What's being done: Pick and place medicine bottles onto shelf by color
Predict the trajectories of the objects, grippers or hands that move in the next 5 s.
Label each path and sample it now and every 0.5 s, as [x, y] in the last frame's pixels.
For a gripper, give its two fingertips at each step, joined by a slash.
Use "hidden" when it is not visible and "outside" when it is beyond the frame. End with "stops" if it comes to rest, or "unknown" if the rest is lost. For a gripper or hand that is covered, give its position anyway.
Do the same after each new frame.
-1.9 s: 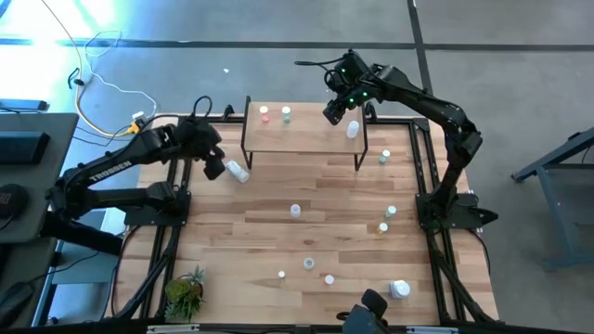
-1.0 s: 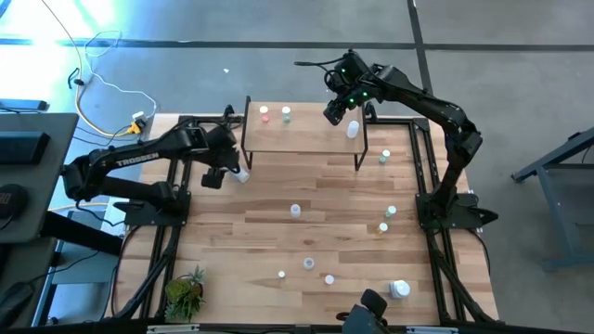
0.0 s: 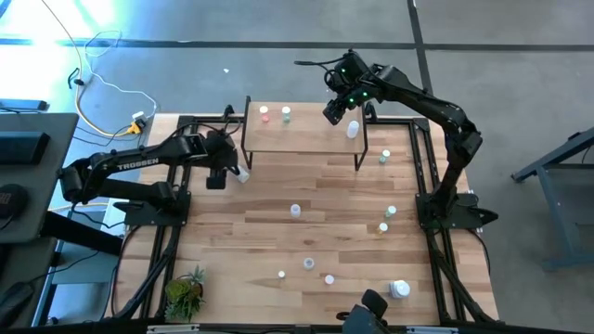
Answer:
large white medicine bottle: [238, 172] [238, 172] [238, 172] [238, 172] [238, 172] hidden [239, 182] [242, 181] [249, 167] [258, 147] [267, 130]
robot's left gripper: [228, 155]/[227, 168] [226, 156]/[226, 169] [233, 159]/[230, 172] [234, 162]/[230, 174] [234, 164]/[229, 175] [231, 172]/[228, 180] [230, 180]/[229, 187] [233, 180]/[232, 187] [244, 166]/[244, 174] [256, 150]/[258, 157] [262, 132]/[265, 140]
robot's right gripper: [327, 111]/[334, 103] [327, 111]/[334, 103] [327, 111]/[334, 103] [327, 111]/[334, 103] [327, 111]/[334, 103] [327, 111]/[334, 103] [327, 111]/[334, 104] [325, 113]/[331, 105] [318, 117]/[324, 108] [306, 120]/[313, 109] [286, 123]/[285, 107]

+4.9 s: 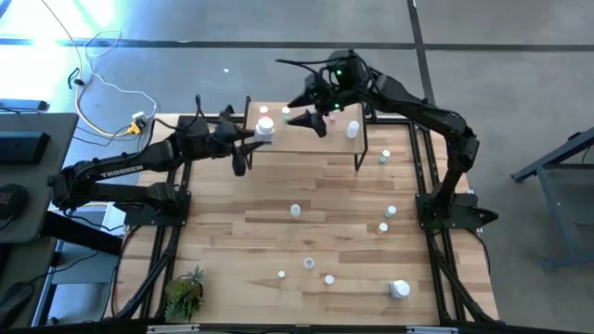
large white medicine bottle: [265, 131] [275, 128] [283, 132] [282, 130] [282, 130] [298, 104] [310, 83] [309, 82] [311, 85] [312, 95] [306, 105]
robot's left gripper: [260, 134]/[263, 142] [273, 132]/[275, 140] [281, 134]/[283, 143] [280, 132]/[283, 141] [280, 130]/[284, 142] [276, 123]/[283, 139] [275, 121]/[283, 137] [269, 115]/[280, 129] stops
robot's right gripper: [288, 123]/[288, 108] [281, 129]/[279, 112] [281, 133]/[279, 118] [281, 131]/[280, 123] [281, 132]/[280, 123] [289, 118]/[289, 110] [315, 75]/[316, 66] [309, 76]/[310, 69] [310, 82]/[311, 75] [309, 95]/[310, 89] [304, 105]/[305, 99]

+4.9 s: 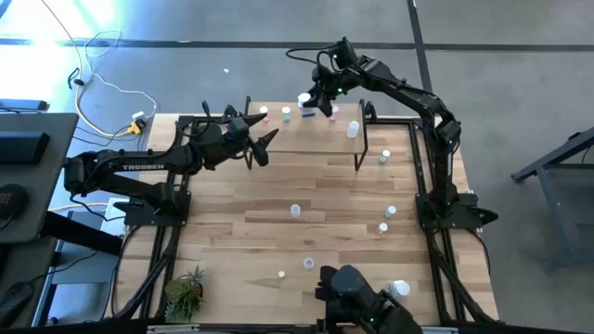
robot's left gripper: [268, 115]/[278, 129] [268, 115]/[279, 129] [268, 115]/[279, 129] [268, 115]/[279, 130] [274, 131]/[282, 147] [282, 160]/[284, 177] [288, 183]/[288, 201] [292, 194]/[292, 211] [296, 200]/[296, 216] [296, 203]/[296, 219] [297, 206]/[297, 215]
robot's right gripper: [304, 105]/[304, 98] [305, 107]/[306, 100] [306, 110]/[308, 100] [310, 106]/[312, 95] [312, 112]/[315, 101] [303, 124]/[309, 113] [303, 135]/[310, 123] [303, 146]/[310, 133] stops

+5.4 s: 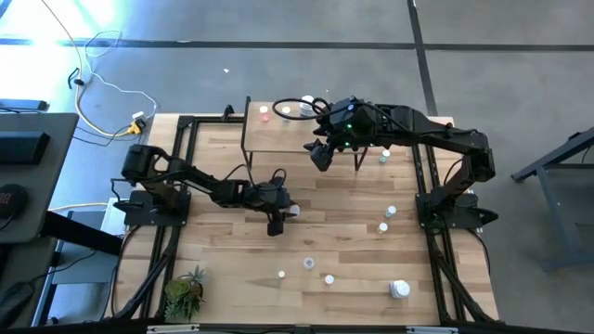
small white medicine bottle: [294, 211] [290, 187] [279, 168] [269, 149] [261, 134] stops
robot's left gripper: [297, 206]/[297, 214] [291, 181]/[292, 190] [273, 146]/[275, 155] [259, 118]/[263, 127] [262, 130]/[265, 138] [264, 131]/[267, 138] [262, 129]/[267, 140] [260, 126]/[267, 139] [259, 124]/[266, 138] [257, 121]/[264, 135] [253, 119]/[259, 133]
robot's right gripper: [305, 146]/[313, 134] [306, 147]/[315, 135] [306, 147]/[315, 135] [306, 147]/[315, 134] [306, 146]/[315, 134] [309, 147]/[318, 136] [324, 145]/[334, 133] [352, 145]/[365, 134] [364, 161]/[378, 151] [370, 187]/[384, 182] [374, 206]/[388, 203]

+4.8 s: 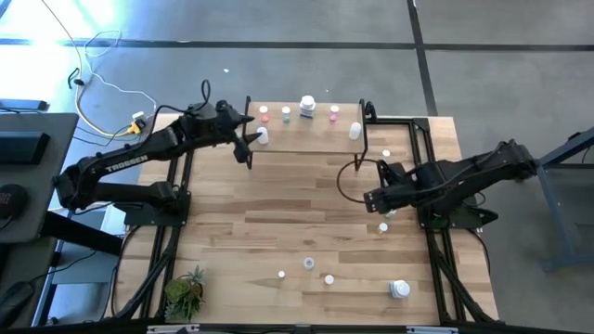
robot's right gripper: [374, 200]/[388, 197] [371, 218]/[385, 217] [376, 224]/[390, 224] [375, 229]/[388, 228] [376, 229]/[384, 228] [373, 231]/[380, 230] [353, 219]/[360, 218] [339, 185]/[345, 183] [341, 138]/[347, 135] [362, 96]/[368, 94] [359, 89]/[364, 87]

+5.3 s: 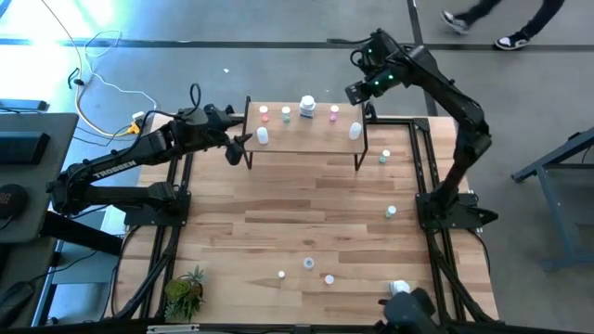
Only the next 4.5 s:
robot's left gripper: [243, 122]/[252, 135] [243, 122]/[251, 135] [242, 122]/[251, 134] [242, 122]/[251, 134] [242, 122]/[251, 134] [243, 123]/[252, 136] [251, 137]/[258, 151] [260, 162]/[263, 177] [269, 196]/[269, 213] [277, 228]/[274, 246]
robot's right gripper: [356, 97]/[361, 94] [352, 109]/[357, 107] [352, 113]/[357, 110] [353, 113]/[358, 110] [352, 114]/[359, 110] [352, 113]/[360, 108] [355, 105]/[363, 100] [356, 103]/[365, 98] [346, 119]/[354, 113] [339, 139]/[346, 132]

